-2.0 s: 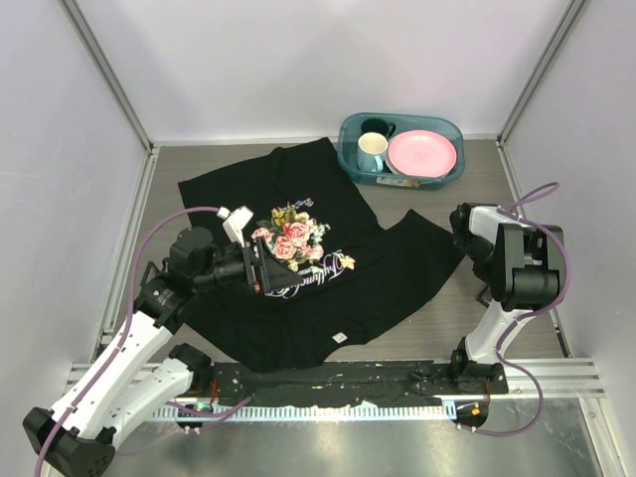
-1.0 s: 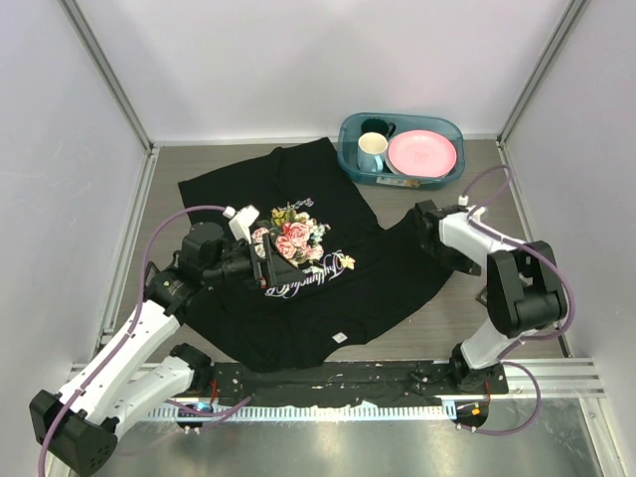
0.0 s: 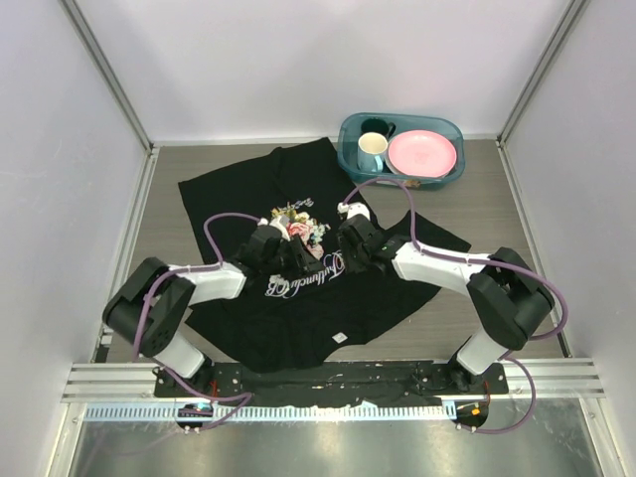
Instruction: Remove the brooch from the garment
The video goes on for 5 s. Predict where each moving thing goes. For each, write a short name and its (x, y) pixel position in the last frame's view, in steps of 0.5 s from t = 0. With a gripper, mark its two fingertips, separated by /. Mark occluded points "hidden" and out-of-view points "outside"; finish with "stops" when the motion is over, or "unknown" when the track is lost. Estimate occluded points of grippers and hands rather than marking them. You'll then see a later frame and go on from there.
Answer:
robot's left gripper: (316, 269)/(323, 266) (325, 265)/(331, 262) (327, 268)/(333, 266) (327, 270)/(334, 269) (329, 272)/(335, 270) (328, 271)/(336, 270) (328, 271)/(337, 269) (329, 265)/(339, 263) (340, 253)/(347, 252) (346, 264)/(351, 264) (350, 264)/(355, 264)
robot's right gripper: (347, 261)/(359, 258) (343, 260)/(357, 255) (341, 264)/(356, 259) (342, 259)/(358, 254) (343, 264)/(356, 259) (341, 266)/(354, 260) (344, 260)/(349, 258) (348, 258)/(349, 257) (360, 267)/(360, 267) stops

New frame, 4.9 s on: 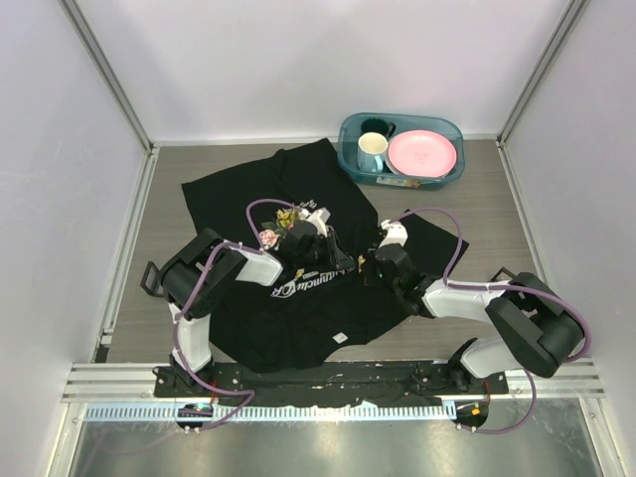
gold leaf-shaped brooch: (362, 261) (362, 260) (363, 259) (364, 258) (365, 257) (364, 259) (364, 258) hidden hidden (339, 261) (325, 287)
robot's left gripper: (350, 265)/(355, 264) (352, 264)/(359, 263) (356, 263)/(360, 262) (358, 261)/(362, 261) (358, 259)/(362, 258) (353, 258)/(359, 257) (343, 262)/(352, 261) (337, 257)/(344, 255) (338, 259)/(348, 257) (317, 255)/(330, 253) (298, 295)/(304, 294)
robot's right gripper: (364, 265)/(364, 265) (364, 264)/(364, 264) (364, 264)/(364, 264) (364, 263)/(364, 263) (364, 262)/(364, 262) (366, 264)/(366, 264) (364, 262)/(364, 262) (370, 263)/(370, 263) (375, 258)/(375, 258) (344, 263)/(344, 263) (330, 291)/(330, 291)

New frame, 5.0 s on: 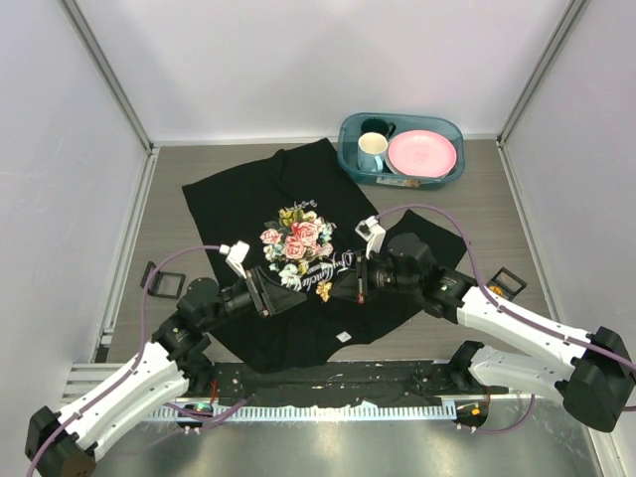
gold leaf-shaped brooch: (324, 289) (318, 275) (317, 272) (321, 279) (326, 280) (322, 274) (318, 271) (318, 272) (321, 285) (324, 295) (324, 297)
robot's left gripper: (299, 295)/(305, 295) (313, 300)/(317, 298) (324, 292)/(326, 288) (327, 287)/(328, 283) (319, 285)/(321, 282) (313, 291)/(320, 285) (323, 290)/(326, 287) (325, 288)/(325, 286) (325, 288)/(325, 285) (324, 288)/(325, 285) (308, 282)/(312, 283)
robot's right gripper: (329, 290)/(329, 290) (323, 277)/(323, 277) (322, 275)/(322, 275) (324, 280)/(324, 280) (331, 282)/(331, 282) (328, 274)/(328, 274) (322, 272)/(322, 272) (322, 273)/(322, 273) (324, 284)/(324, 284) (328, 296)/(328, 296) (330, 298)/(330, 298)

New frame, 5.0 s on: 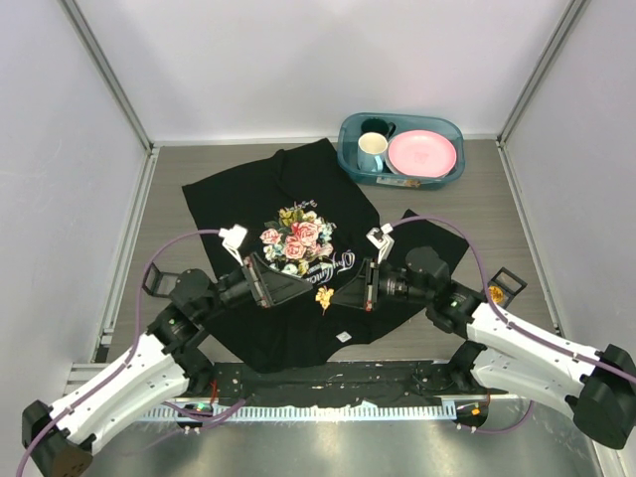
gold leaf-shaped brooch: (324, 297) (320, 296) (318, 300) (318, 301) (319, 302) (315, 294) (314, 288) (314, 285) hidden (318, 295) (317, 293)
robot's left gripper: (306, 281)/(311, 282) (305, 291)/(315, 290) (313, 293)/(316, 294) (316, 295)/(316, 295) (316, 295)/(316, 295) (310, 288)/(310, 288) (308, 281)/(308, 281) (309, 280)/(309, 280) (309, 284)/(309, 284) stops
robot's right gripper: (330, 298)/(330, 298) (325, 296)/(325, 296) (323, 299)/(323, 299) (325, 300)/(325, 300) (326, 299)/(326, 299) (323, 306)/(327, 300) (311, 318)/(314, 311) (308, 311)/(310, 304) (302, 301)/(305, 294) (294, 297)/(300, 288) (298, 279)/(307, 268)

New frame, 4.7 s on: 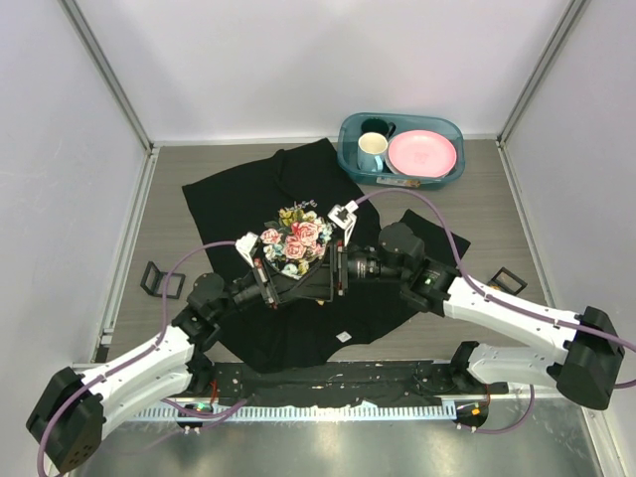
robot's right gripper: (290, 292)/(296, 283) (317, 272)/(326, 261) (321, 288)/(324, 284) (319, 286)/(321, 283) (318, 287)/(321, 283) (315, 285)/(317, 282) (315, 285)/(315, 284) (313, 284)/(314, 284) (314, 288)/(315, 287) (315, 294)/(318, 290) (316, 294)/(318, 293)

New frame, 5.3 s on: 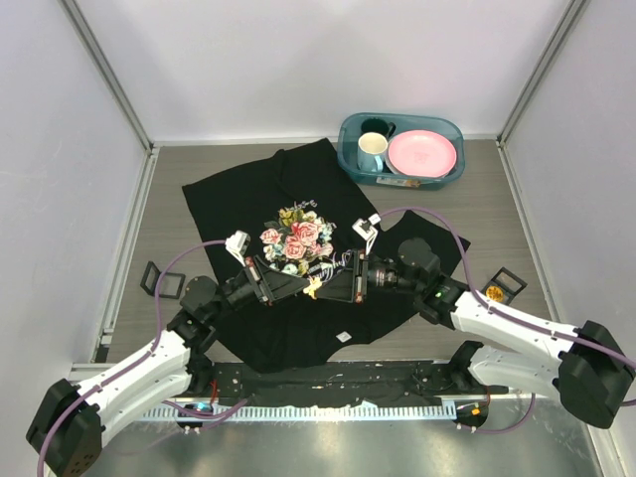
gold leaf-shaped brooch: (313, 287) (312, 286) (310, 288) (309, 288) (309, 288) (310, 287) (310, 288) (310, 291) (310, 292) (312, 282) (301, 282)
robot's left gripper: (309, 281)/(309, 281) (308, 280)/(308, 280) (307, 281)/(307, 281) (304, 281)/(304, 281) (305, 283)/(305, 283) (304, 283)/(304, 283) (304, 284)/(304, 284) (305, 287)/(305, 287) (303, 289)/(304, 289) (265, 289)/(272, 276) (267, 293)/(275, 270)
robot's right gripper: (314, 293)/(315, 292) (313, 291)/(313, 291) (311, 293)/(312, 293) (310, 290)/(310, 290) (312, 291)/(312, 291) (315, 287)/(316, 287) (320, 286)/(322, 286) (315, 288)/(317, 286) (313, 290)/(313, 290) (318, 278)/(318, 278) (303, 275)/(303, 275)

